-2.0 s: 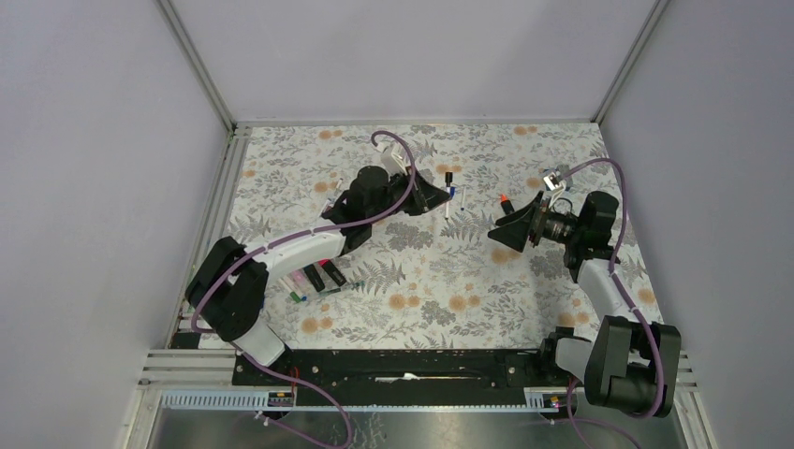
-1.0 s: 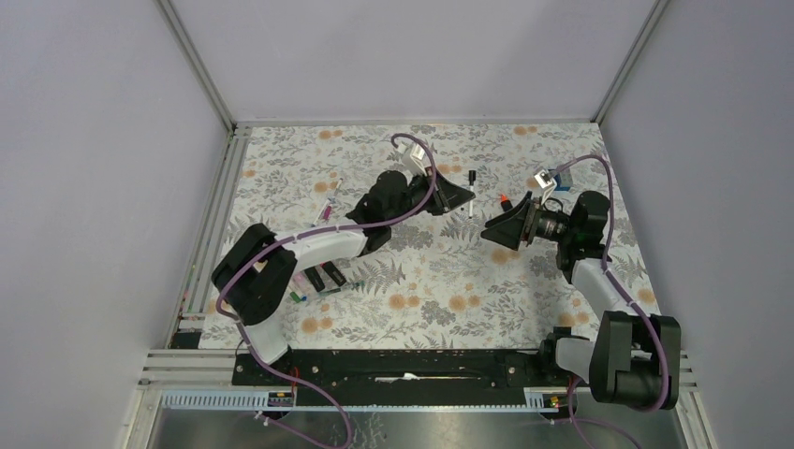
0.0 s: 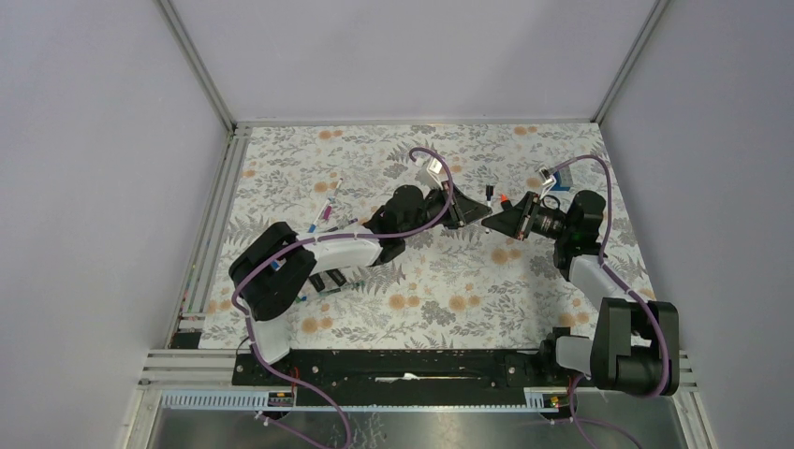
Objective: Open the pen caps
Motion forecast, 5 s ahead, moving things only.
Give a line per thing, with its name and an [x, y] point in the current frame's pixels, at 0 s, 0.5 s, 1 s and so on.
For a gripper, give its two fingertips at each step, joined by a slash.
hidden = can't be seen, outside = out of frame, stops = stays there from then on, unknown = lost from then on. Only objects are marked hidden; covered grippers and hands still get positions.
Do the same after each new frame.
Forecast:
white pen with black tip: [488, 212] [486, 218] [484, 222] [484, 222] [484, 221] [475, 227] [487, 223] [506, 215] [522, 208] stops
black pen cap: [489, 191] [485, 197] [484, 203] [483, 203] [483, 202] [456, 138] [444, 146] [440, 183] [436, 214] [442, 211] [449, 208]
robot's left gripper: [490, 210]/[491, 210] [476, 198]/[490, 197] [485, 192]/[494, 192] [489, 198]/[495, 198] [489, 196]/[490, 196] [477, 150]/[479, 149] [432, 122]/[434, 121] [418, 196]/[420, 196] [442, 211]/[444, 211] [461, 206]/[464, 206] [454, 198]/[457, 198]
robot's right gripper: [482, 220]/[482, 220] [480, 227]/[480, 227] [479, 231]/[479, 231] [479, 231]/[479, 231] [478, 231]/[478, 231] [474, 224]/[474, 224] [479, 228]/[479, 228] [523, 214]/[523, 214] stops

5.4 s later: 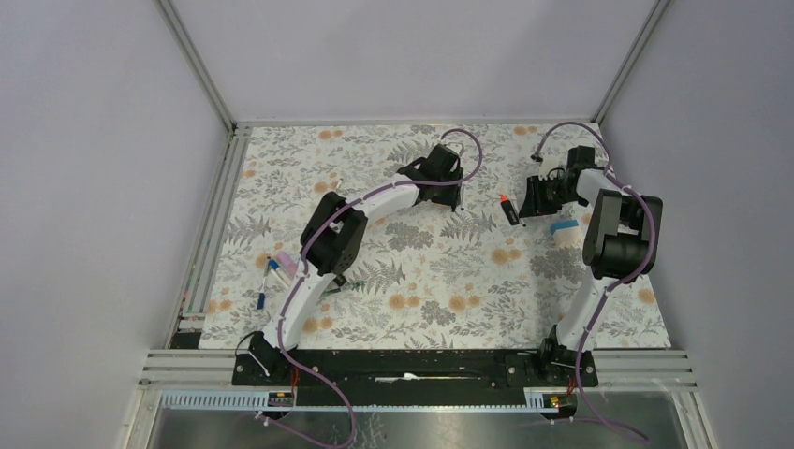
robot's left gripper: [451, 200]/[458, 201] [447, 197]/[457, 199] [408, 166]/[439, 172] [349, 188]/[384, 187] [345, 202]/[378, 200] [344, 205]/[376, 201] [337, 214]/[370, 208] [324, 225]/[356, 214] [320, 229]/[355, 220] [317, 196]/[345, 198] [328, 197]/[347, 199]
robot's right gripper: [520, 215]/[527, 215] [521, 211]/[532, 209] [506, 230]/[528, 218] [505, 229]/[527, 215] [504, 224]/[525, 211] [504, 225]/[524, 212] stops

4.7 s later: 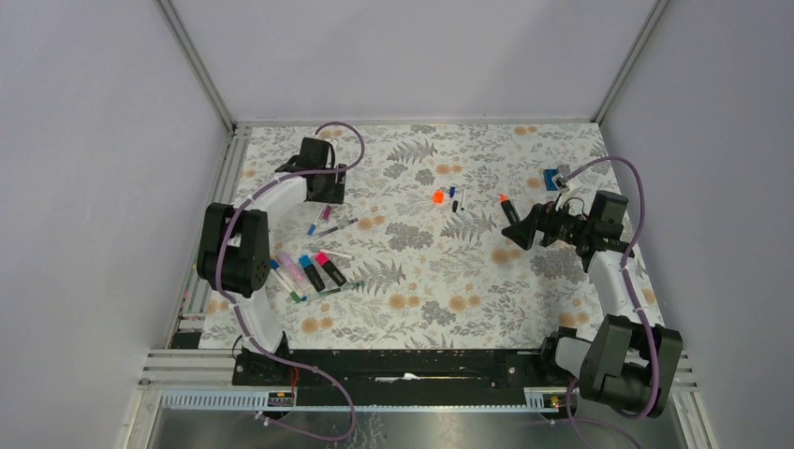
white pen with magenta tip: [333, 200] [333, 200] [333, 200] [333, 200] [332, 200] [325, 200] [318, 201] [318, 201] [318, 201] [332, 195] [347, 190]
magenta pen cap: [326, 213] [326, 213] [326, 213] [326, 213] [326, 213] [324, 213] [323, 212] [323, 212] [323, 212] [337, 207] [351, 202]
robot's left gripper: [318, 197]/[340, 199] [332, 187]/[348, 189] [338, 189]/[348, 190] [339, 187]/[351, 188] [333, 185]/[343, 186] [332, 190]/[342, 191] [311, 180]/[324, 178] [308, 192]/[316, 188] [307, 193]/[316, 189] [315, 193]/[318, 191] [341, 183]/[343, 182]

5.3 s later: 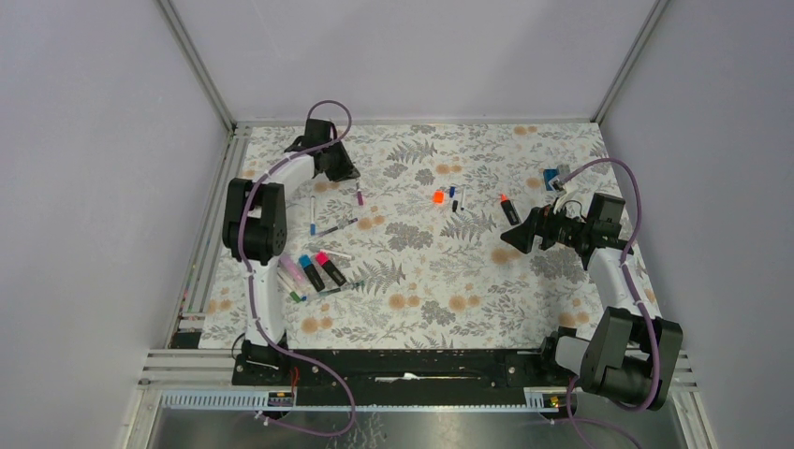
white pen with magenta tip: [356, 186] [407, 203] [444, 219] [476, 235] [487, 234] [491, 224] [495, 215] [488, 213] [477, 215] [462, 216] [457, 229]
magenta pen cap: [360, 198] [408, 216] [442, 232] [472, 248] [484, 248] [488, 240] [493, 232] [484, 232] [472, 236] [453, 238] [445, 247]
robot's left gripper: [356, 175]/[358, 174] [403, 178]/[405, 178] [467, 205]/[468, 205] [489, 217]/[489, 217] [493, 216]/[494, 217] [491, 217]/[495, 218] [463, 210]/[474, 221] [492, 224]/[498, 227] [500, 228]/[500, 228] [455, 237]/[456, 237] [451, 247]/[452, 247]
robot's right gripper: [502, 235]/[520, 226] [499, 234]/[511, 224] [487, 223]/[491, 216] [488, 205]/[491, 205] [487, 203]/[488, 203] [484, 206]/[484, 206] [491, 180]/[491, 180] [491, 176]/[491, 176] [491, 177]/[491, 177] [508, 193]/[521, 160] [477, 244]/[465, 212]

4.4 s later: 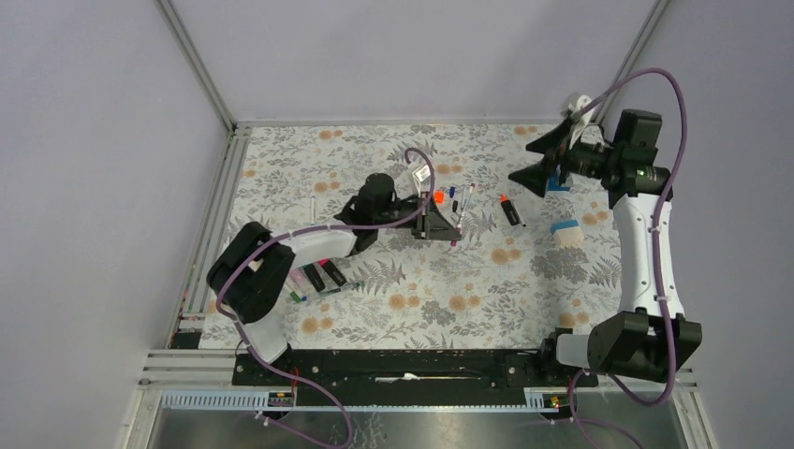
white pen with magenta tip: [463, 215] [457, 228] [457, 239] [456, 244] [476, 243] [515, 235] [548, 222] [544, 215] [540, 217] [536, 222] [535, 221]
magenta pen cap: [454, 237] [446, 246] [444, 254] [441, 259] [429, 273] [426, 266] [434, 239] [437, 235] hidden hidden hidden
robot's left gripper: [461, 236]/[461, 236] [451, 244]/[452, 244] [452, 253]/[453, 253] [451, 258]/[452, 258] [429, 290]/[430, 289] [427, 264]/[429, 265] [440, 232]/[442, 233] [441, 231]/[443, 232] [446, 236]/[448, 237] [472, 217]/[475, 217] [466, 217]/[471, 218]
robot's right gripper: [508, 175]/[525, 147] [478, 242]/[467, 209] [473, 251]/[460, 228] [464, 244]/[463, 243] [489, 231]/[488, 229] [522, 240]/[523, 238] [537, 219]/[539, 219] [535, 210]/[537, 210] [525, 216]/[534, 217] [524, 201]/[548, 197] [526, 210]/[550, 206]

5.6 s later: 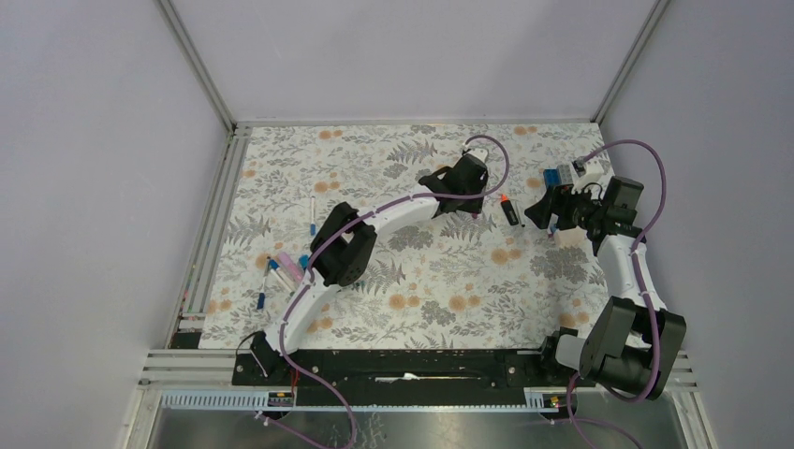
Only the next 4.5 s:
white pen with light blue cap: [313, 216] hidden hidden hidden [313, 216] [313, 216] [312, 216] [312, 215] [336, 191] [433, 217]
robot's left gripper: [470, 203]/[480, 205] [432, 176]/[457, 184] [341, 198]/[376, 198] [335, 237]/[367, 231] [326, 212]/[357, 221] [302, 211]/[318, 210] [310, 214]/[319, 213] [313, 217]/[315, 217] [329, 191]/[330, 191] [443, 225]/[444, 226]
robot's right gripper: [526, 210]/[549, 207] [518, 217]/[539, 210] [519, 222]/[541, 212] [517, 228]/[538, 218] [516, 229]/[536, 219] [515, 229]/[535, 219] [515, 229]/[535, 219] [515, 230]/[535, 219] [511, 240]/[527, 225] [506, 240]/[518, 220]

